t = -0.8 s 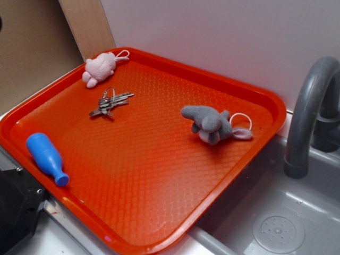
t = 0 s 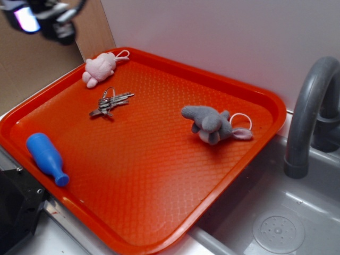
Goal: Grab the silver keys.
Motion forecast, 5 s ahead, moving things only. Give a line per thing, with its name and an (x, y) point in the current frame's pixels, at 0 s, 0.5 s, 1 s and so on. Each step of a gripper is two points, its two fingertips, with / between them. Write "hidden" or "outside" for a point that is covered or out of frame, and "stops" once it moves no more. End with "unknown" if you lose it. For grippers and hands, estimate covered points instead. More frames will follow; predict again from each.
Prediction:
silver keys: (110, 103) (111, 103) (111, 103) (112, 103) (115, 101) (117, 99) (120, 97) (120, 96) (120, 96) (121, 95) (124, 93)
robot's right gripper: (33, 30)/(59, 39) (91, 41)/(130, 43) (84, 59)/(122, 48) (92, 106)/(127, 95) (115, 111)/(146, 102) (118, 107)/(150, 99) (115, 97)/(145, 93) (115, 88)/(127, 87) (110, 92)/(130, 88) (101, 93)/(137, 85) (115, 97)/(137, 92)

